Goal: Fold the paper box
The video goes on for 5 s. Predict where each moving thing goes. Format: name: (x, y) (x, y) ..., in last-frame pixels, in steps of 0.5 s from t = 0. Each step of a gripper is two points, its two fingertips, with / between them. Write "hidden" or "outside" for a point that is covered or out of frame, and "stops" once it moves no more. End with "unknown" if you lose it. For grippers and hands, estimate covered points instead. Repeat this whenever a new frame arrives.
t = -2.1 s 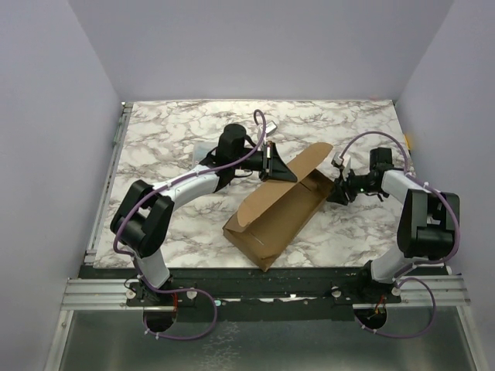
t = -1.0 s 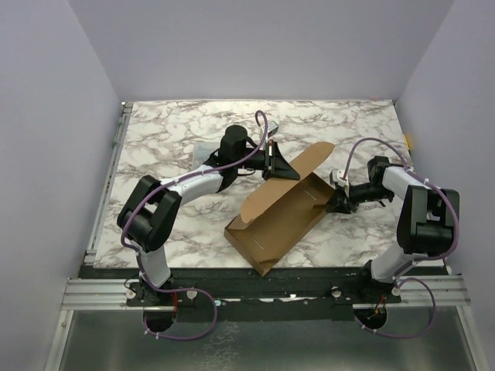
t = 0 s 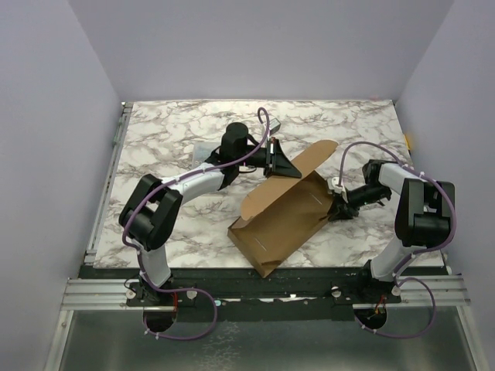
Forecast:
brown cardboard box: (284, 210) (284, 209) (284, 213) (287, 219) (291, 219) (298, 220) (302, 218) (303, 212) (304, 206) (303, 202) (297, 206)
robot's left gripper: (301, 175)/(301, 175) (298, 175)/(298, 175) (291, 180)/(291, 180) (290, 179)/(290, 179) (294, 177)/(294, 177) (298, 173)/(298, 173) (299, 171)/(299, 171) (300, 170)/(300, 170) (303, 163)/(303, 163) (307, 155)/(307, 155) (305, 152)/(305, 152)
robot's right gripper: (329, 219)/(328, 215) (329, 215)/(328, 202) (335, 204)/(337, 188) (342, 187)/(348, 180) (335, 206)/(342, 200) (343, 190)/(344, 190) (342, 194)/(349, 188) (350, 199)/(350, 199) (346, 178)/(346, 178) (337, 175)/(337, 175) (322, 186)/(324, 184)

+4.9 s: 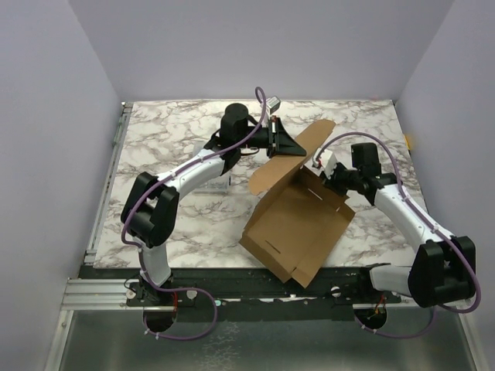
brown cardboard box: (298, 206) (294, 208) (287, 209) (287, 208) (296, 207) (320, 208) (320, 209) (318, 208) (316, 200) (313, 189) (311, 187)
robot's left gripper: (306, 152)/(306, 152) (299, 153)/(299, 153) (298, 154)/(298, 154) (300, 152)/(300, 152) (304, 153)/(304, 153) (306, 154)/(306, 154) (298, 155)/(298, 155) (297, 150)/(297, 150) (296, 148)/(296, 148) (304, 138)/(304, 138) (308, 132)/(308, 132)
robot's right gripper: (324, 185)/(325, 184) (314, 195)/(318, 188) (312, 197)/(315, 190) (314, 193)/(317, 189) (319, 189)/(320, 188) (319, 193)/(324, 189) (348, 164)/(357, 157) (352, 194)/(363, 186) (363, 184)/(363, 184) (352, 163)/(352, 163) (342, 165)/(342, 165)

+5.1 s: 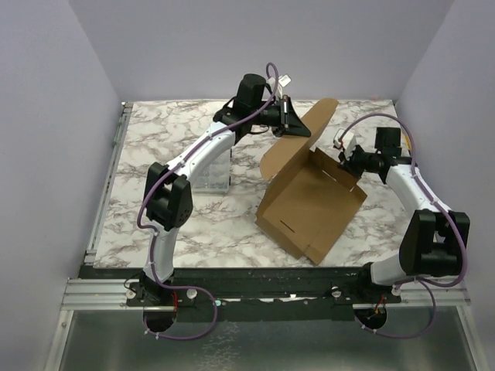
brown cardboard box: (310, 186) (310, 191) (306, 193) (303, 193) (302, 192) (304, 192) (305, 192) (307, 190) (310, 188) stops
robot's left gripper: (310, 133)/(310, 133) (319, 136)/(319, 136) (319, 137)/(319, 137) (315, 140)/(315, 140) (314, 140)/(314, 140) (314, 141)/(314, 141) stops
robot's right gripper: (339, 165)/(339, 165) (334, 169)/(334, 169) (329, 176)/(329, 174) (320, 183)/(324, 176) (318, 183)/(323, 176) (323, 176)/(323, 175) (326, 172)/(326, 172) (330, 171)/(331, 170) (333, 168)/(338, 163) (332, 169)/(343, 158) (336, 167)/(347, 157)

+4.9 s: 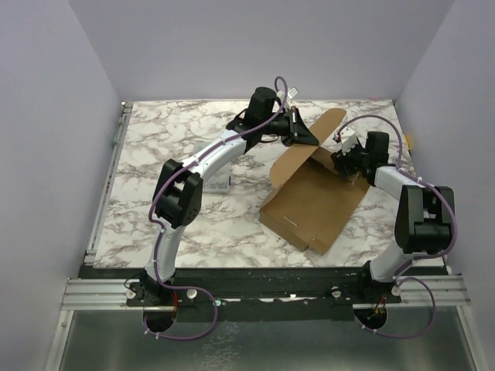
brown cardboard box: (313, 186) (313, 186) (312, 188) (309, 191) (306, 194) (314, 195) (316, 206) (313, 214) stops
robot's left gripper: (318, 142)/(318, 142) (318, 142)/(318, 142) (320, 143)/(320, 143) (324, 145)/(324, 145) (302, 149)/(305, 145) (268, 94)/(289, 106) (257, 122)/(276, 124) (255, 185)/(272, 182) (268, 183)/(282, 179) (270, 179)/(284, 175) (272, 176)/(286, 172)
robot's right gripper: (336, 166)/(348, 156) (329, 172)/(339, 163) (327, 174)/(333, 168) (329, 172)/(330, 171) (328, 174)/(329, 174) (331, 169)/(331, 169) (326, 171)/(326, 171) (315, 183)/(315, 182) (314, 187)/(316, 179) (326, 178)/(333, 168) (339, 179)/(348, 172)

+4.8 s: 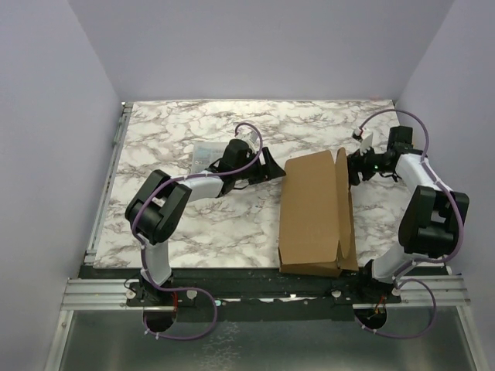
brown cardboard box: (316, 213) (316, 211) (309, 211) (304, 212) (299, 214) (296, 215) (297, 217) (298, 218) (298, 219) stops
robot's left gripper: (271, 177)/(285, 173) (267, 175)/(281, 171) (244, 150)/(262, 146) (226, 123)/(242, 114) (263, 122)/(277, 121) (281, 156)/(293, 162) (281, 156)/(291, 164) (284, 166)/(293, 174) (283, 165)/(291, 177) (287, 162)/(294, 173) (284, 171)/(290, 183)
robot's right gripper: (340, 179)/(350, 170) (330, 171)/(335, 167) (296, 170)/(300, 165) (274, 187)/(276, 181) (270, 198)/(272, 191) (269, 204)/(270, 197) (269, 203)/(270, 196) (269, 203)/(270, 196) stops

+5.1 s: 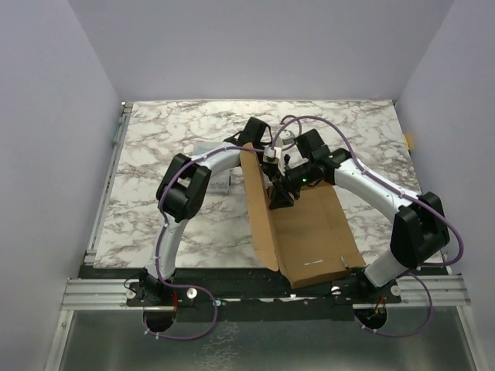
brown cardboard box: (301, 222) (312, 225) (313, 224) (310, 222) (307, 221) (305, 223) (303, 225) (302, 225) (312, 226) (311, 228) (314, 224)
robot's right gripper: (270, 207)/(272, 197) (280, 205)/(283, 193) (298, 203)/(303, 191) (337, 180)/(345, 176) (335, 182)/(341, 181) (332, 173)/(342, 168) (326, 170)/(331, 162) (319, 170)/(321, 168) (317, 175)/(317, 175) (320, 175)/(320, 175) (323, 169)/(323, 169)

